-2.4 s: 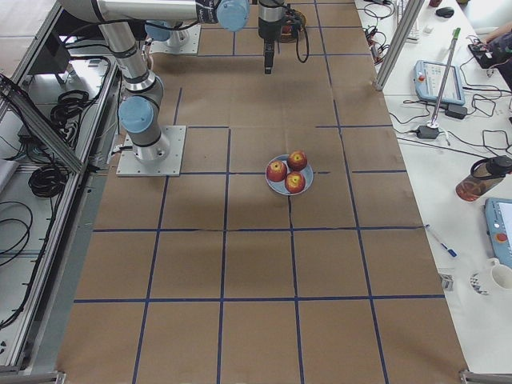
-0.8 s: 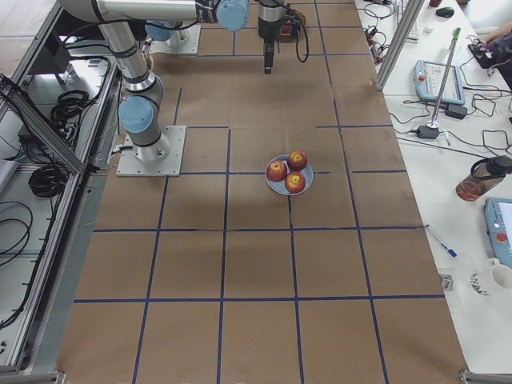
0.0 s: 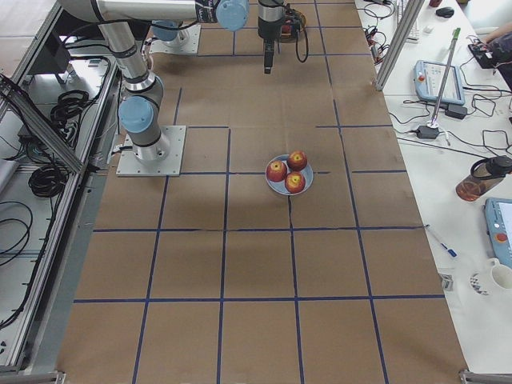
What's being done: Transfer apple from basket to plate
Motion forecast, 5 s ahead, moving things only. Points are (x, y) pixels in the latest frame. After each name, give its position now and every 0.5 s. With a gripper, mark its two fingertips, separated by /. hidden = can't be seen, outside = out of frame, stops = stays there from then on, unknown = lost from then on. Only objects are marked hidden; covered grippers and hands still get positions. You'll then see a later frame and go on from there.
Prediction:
red-yellow apple: hidden hidden hidden hidden hidden hidden hidden (286, 50) (286, 66) (285, 73) (284, 80)
robot's left gripper: outside/(272, 8) (288, 2)/(284, 11) (293, 12)/(289, 21) (291, 21)/(288, 29) (287, 27)/(284, 34) (289, 25)/(286, 30) (292, 26)/(291, 31) (290, 51)/(290, 57) (290, 79)/(291, 86) (290, 84)/(290, 91) (287, 84)/(287, 91)

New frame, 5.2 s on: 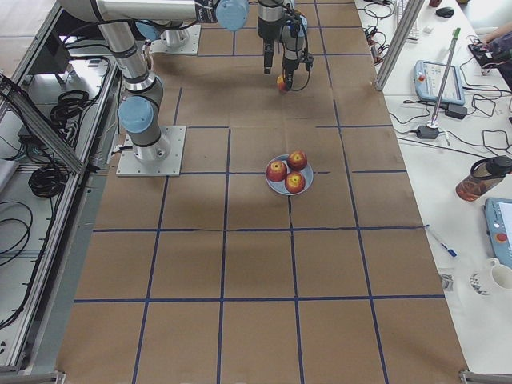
robot's left gripper: (286, 84)/(286, 91) (287, 79)/(287, 92) (290, 67)/(291, 79) (282, 22)/(282, 34) outside/(266, 2) outside outside/(251, 0) stops
robot's right gripper: (268, 57)/(267, 73) (268, 57)/(267, 73) (268, 57)/(268, 73) (268, 56)/(268, 72) (271, 54)/(270, 70) (280, 43)/(279, 58) (284, 41)/(282, 55) (284, 57)/(283, 71) (285, 68)/(284, 82) (287, 78)/(286, 91) (288, 82)/(287, 92)

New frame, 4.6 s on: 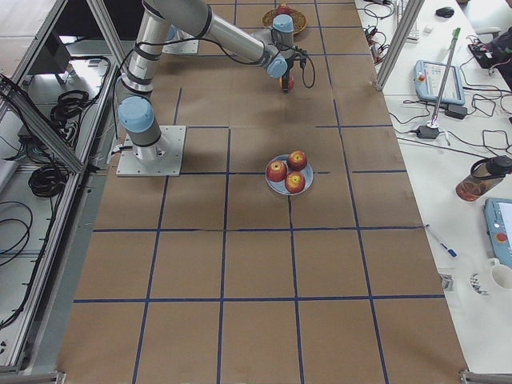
red-yellow apple: (286, 82) (292, 78) (297, 88) (303, 107) (299, 133) (290, 157) (290, 161) stops
robot's right gripper: (287, 79)/(286, 92) (290, 82)/(289, 90) (300, 74)/(299, 82) (305, 98)/(306, 107) (297, 138)/(300, 149) (287, 157)/(290, 168) (287, 161)/(290, 172) (290, 157)/(295, 173) (302, 142)/(309, 161) (302, 100)/(306, 118) (284, 62)/(286, 79)

